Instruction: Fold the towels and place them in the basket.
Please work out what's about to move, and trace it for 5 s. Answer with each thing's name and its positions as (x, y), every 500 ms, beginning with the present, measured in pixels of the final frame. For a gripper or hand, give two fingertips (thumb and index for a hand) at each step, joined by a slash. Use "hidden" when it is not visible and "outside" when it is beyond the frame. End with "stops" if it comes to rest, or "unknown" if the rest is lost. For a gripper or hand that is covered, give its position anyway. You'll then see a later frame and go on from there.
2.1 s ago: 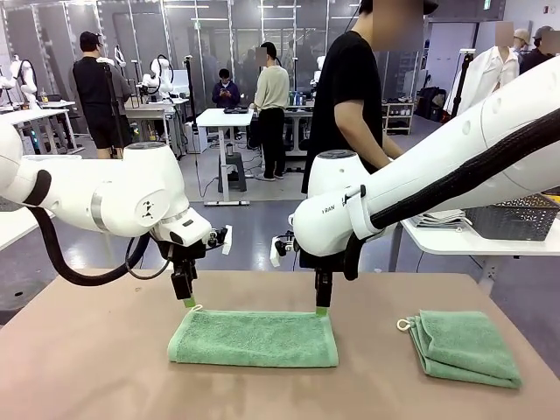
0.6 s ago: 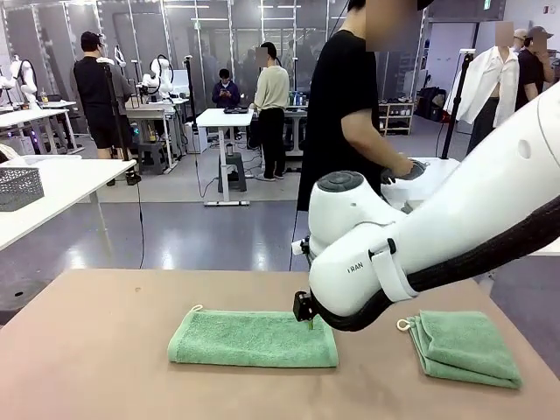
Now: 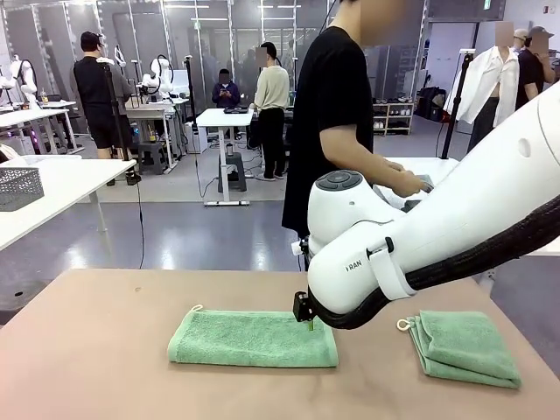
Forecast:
green towel: (254, 339) (254, 339) (254, 339) (254, 339) (255, 339) (259, 339) (278, 335) (293, 332) (292, 332) (283, 335) (281, 336)
gray plastic basket: hidden (511, 213) (511, 213) (511, 213) (511, 213) (511, 213) (511, 213) (511, 213) (499, 207) (481, 198) hidden
gray towel: (422, 189) (423, 204) hidden (429, 208) (429, 208) (429, 208) hidden hidden hidden hidden hidden
hand on the left: (426, 185)/(420, 193) (429, 194)/(426, 206) (420, 208)/(415, 219) outside outside (406, 213)/(400, 225) outside outside outside outside outside
hand on the right: (403, 168)/(406, 176) outside outside (389, 185)/(398, 187) (404, 182)/(415, 182) (434, 176)/(449, 171) (436, 178)/(452, 175) (437, 178)/(454, 177) outside outside outside
robot's right gripper: (349, 315)/(311, 327) (347, 329)/(309, 336) (351, 331)/(313, 335) (343, 341)/(318, 342) (336, 342)/(319, 342) (325, 341)/(322, 341) (327, 331)/(325, 331) (358, 290)/(355, 291) (312, 291)/(310, 292) (275, 312)/(273, 313) (270, 318)/(247, 323)

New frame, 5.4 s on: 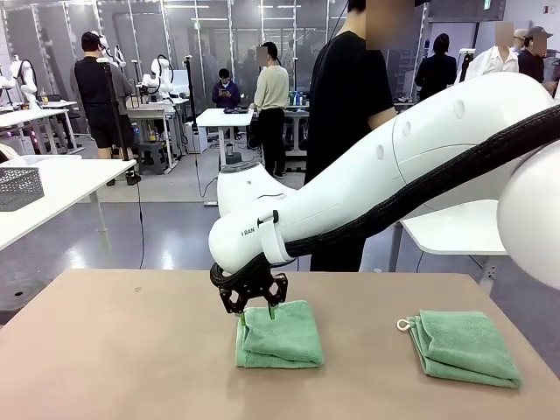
hand on the left: outside outside outside outside outside (362, 237)/(354, 244) outside outside (269, 242)/(263, 249) (236, 237)/(233, 244) (244, 239)/(242, 246)
hand on the right: outside outside outside outside outside outside outside outside (331, 222)/(335, 228) (324, 230)/(327, 237) (327, 230)/(330, 238)
robot's right gripper: (275, 314)/(240, 321) (275, 310)/(236, 315) (273, 311)/(237, 316) (273, 311)/(237, 316) (273, 311)/(237, 316) (269, 303)/(232, 309) (307, 307)/(266, 303) (340, 328)/(304, 313) (335, 339)/(304, 322) (327, 342)/(299, 325) (306, 337)/(293, 328)

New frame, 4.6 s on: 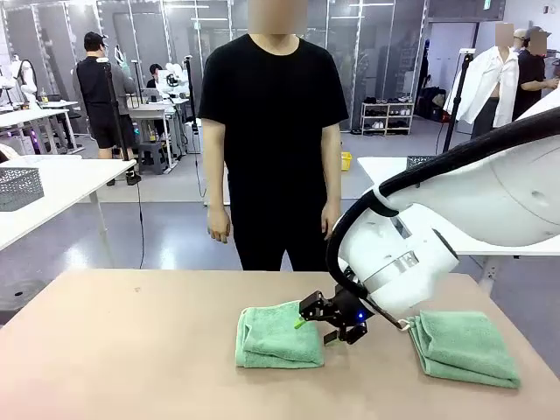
green towel: (279, 337) (279, 337) (271, 336) (272, 334) (275, 329) (289, 322) (344, 309) (394, 307) (428, 307) (447, 326) (457, 338)
hand on the left: (227, 235)/(225, 243) (248, 240)/(246, 247) (273, 241)/(270, 248) (278, 239)/(275, 247) (277, 238)/(275, 246) (275, 236)/(273, 244) (270, 237)/(268, 244) (267, 236)/(265, 244) stops
hand on the right: (323, 232)/(326, 240) (328, 229)/(332, 237) outside outside outside outside (353, 239)/(357, 246) (350, 238)/(352, 246) stops
robot's right gripper: (324, 343)/(297, 326) (301, 334)/(295, 330) (296, 333)/(294, 332) (292, 332)/(290, 331) (292, 332)/(290, 331) (304, 308)/(302, 306) (354, 286)/(352, 285) (398, 277)/(395, 276) (432, 277)/(430, 275) (468, 310)/(463, 309) (504, 326)/(470, 322)

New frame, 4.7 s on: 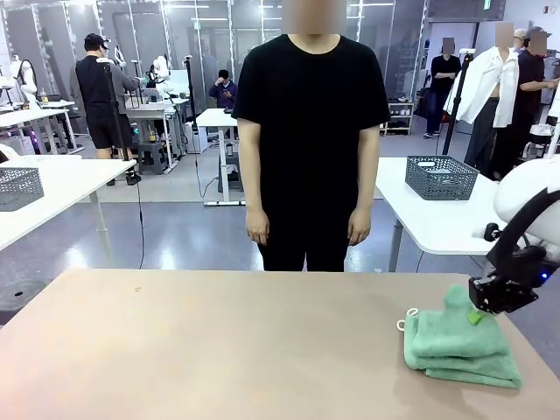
green towel: (455, 334) (458, 340) (460, 346) (461, 348) (461, 348) (461, 348) (461, 348) (461, 348) (459, 343) (456, 337) (451, 294)
green towel: (463, 347) (463, 347) (463, 347) (463, 347) (463, 347) (463, 347) (463, 347) (463, 347) (462, 347) (461, 347) (456, 307)
hand on the left: (267, 237)/(265, 245) (264, 238)/(263, 246) (262, 239)/(260, 247) (253, 241)/(251, 249) (242, 244)/(240, 252) (238, 248)/(236, 256) (252, 250)/(249, 258) (269, 252)/(266, 260) (273, 248)/(269, 256) (274, 243)/(269, 251) (284, 243)/(278, 250)
hand on the right: (348, 236)/(350, 245) (346, 237)/(348, 245) (345, 237)/(346, 245) (337, 236)/(339, 244) (327, 236)/(329, 244) (326, 241)/(329, 249) (345, 259)/(347, 266) (409, 264)/(415, 270) (437, 286)/(453, 293) (457, 312)/(484, 320) (460, 287)/(486, 298)
robot's right gripper: (488, 323)/(467, 319) (503, 324)/(473, 321) (507, 309)/(466, 307) (508, 310)/(467, 308) (508, 310)/(467, 308) (508, 309)/(467, 307) (526, 242)/(484, 247) outside/(545, 157) outside stops

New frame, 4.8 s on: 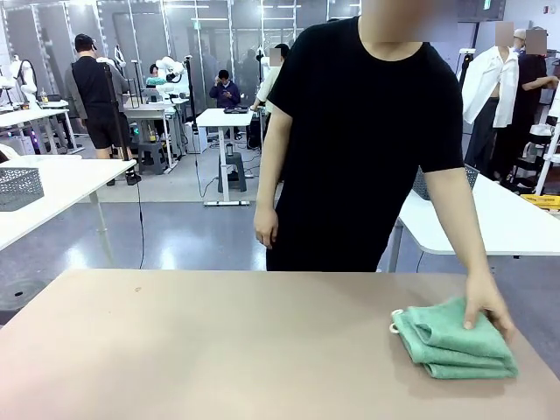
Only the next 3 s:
green towel: (454, 333) (446, 236) (438, 138) (443, 171) stops
green towel: (460, 346) (451, 247) (441, 148) (443, 178) stops
hand on the left: (274, 241)/(269, 248) (298, 247)/(292, 254) (323, 253)/(315, 260) (360, 229)/(353, 236) (378, 238)/(362, 243) outside outside
hand on the right: (468, 327)/(502, 337) (447, 227)/(462, 238) (426, 127)/(421, 140) (433, 165)/(429, 171) (421, 136)/(419, 145) (375, 231)/(373, 242) (378, 255)/(374, 267)

